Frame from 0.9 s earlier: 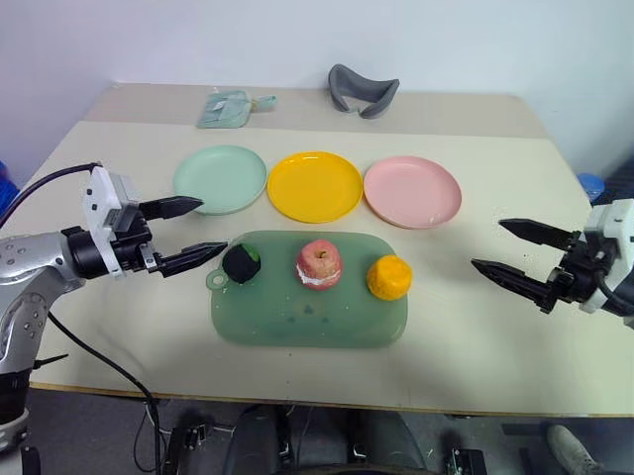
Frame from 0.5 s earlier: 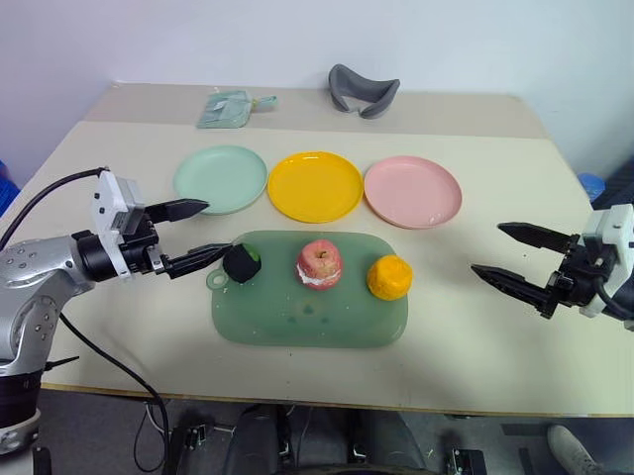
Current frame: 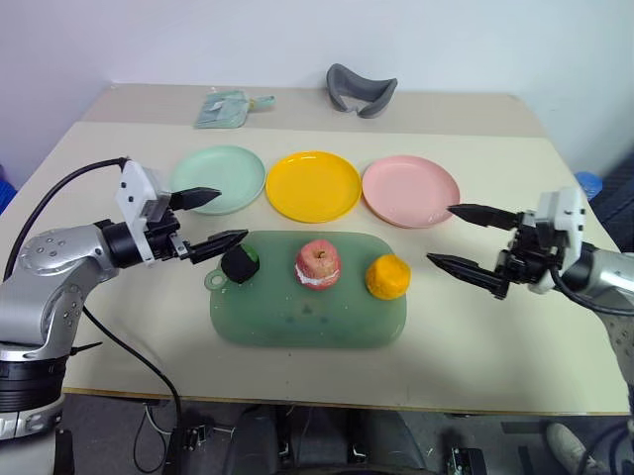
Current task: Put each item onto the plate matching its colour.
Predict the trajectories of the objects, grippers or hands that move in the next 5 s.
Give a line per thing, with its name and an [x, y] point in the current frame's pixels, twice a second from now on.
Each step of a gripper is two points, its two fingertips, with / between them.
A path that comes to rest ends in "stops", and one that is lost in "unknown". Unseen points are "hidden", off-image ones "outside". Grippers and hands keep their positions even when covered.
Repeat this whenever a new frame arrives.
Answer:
black and green fruit: [242, 263] [242, 263] [228, 230] [213, 197] [189, 159] [200, 172] [206, 180] stops
red apple: [318, 263] [318, 263] [318, 263] [318, 263] [318, 263] [318, 263] [318, 263] [318, 263] [318, 263] [317, 263] [322, 246]
left gripper: [222, 192]/[249, 231] [238, 222]/[263, 256] [223, 200]/[246, 226] [207, 179]/[228, 196] [177, 147]/[205, 154] [184, 151]/[224, 152] [201, 157]/[250, 164] [208, 200]/[235, 229] [215, 243]/[221, 295] [214, 257]/[216, 315] [215, 251]/[220, 307]
right gripper: [447, 208]/[426, 255] [379, 213]/[375, 268] [370, 206]/[365, 261] [361, 200]/[354, 254] [356, 182]/[343, 234] [350, 151]/[327, 198] [352, 144]/[325, 189] [340, 184]/[318, 225] [328, 224]/[310, 261] [320, 235]/[305, 271] [321, 221]/[310, 246]

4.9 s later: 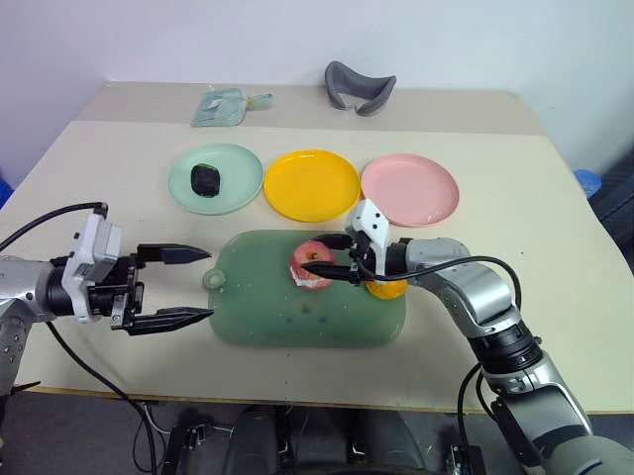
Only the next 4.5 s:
red apple: [312, 264] [360, 173] [389, 177] [402, 179] [402, 179] [405, 180] [409, 181] [409, 181] [404, 180] [402, 179]
orange fruit: [388, 277] [388, 277] [383, 275] [380, 274] [380, 274] [381, 274] [382, 273] [367, 250] [333, 203] [316, 187]
left gripper: [212, 255]/[215, 312] [225, 236]/[239, 288] [230, 237]/[245, 289] [236, 242]/[250, 293] [246, 251]/[256, 304] [249, 253]/[258, 306] [248, 250]/[258, 303] [243, 243]/[259, 290] [230, 231]/[261, 265] [224, 226]/[261, 254]
right gripper: [310, 239]/[300, 265] [365, 148]/[349, 167] [393, 156]/[376, 171] [411, 171]/[387, 190] [413, 204]/[392, 232] [405, 228]/[386, 258] [391, 245]/[373, 273] [371, 231]/[352, 255] [338, 186]/[316, 206] [326, 168]/[296, 190]

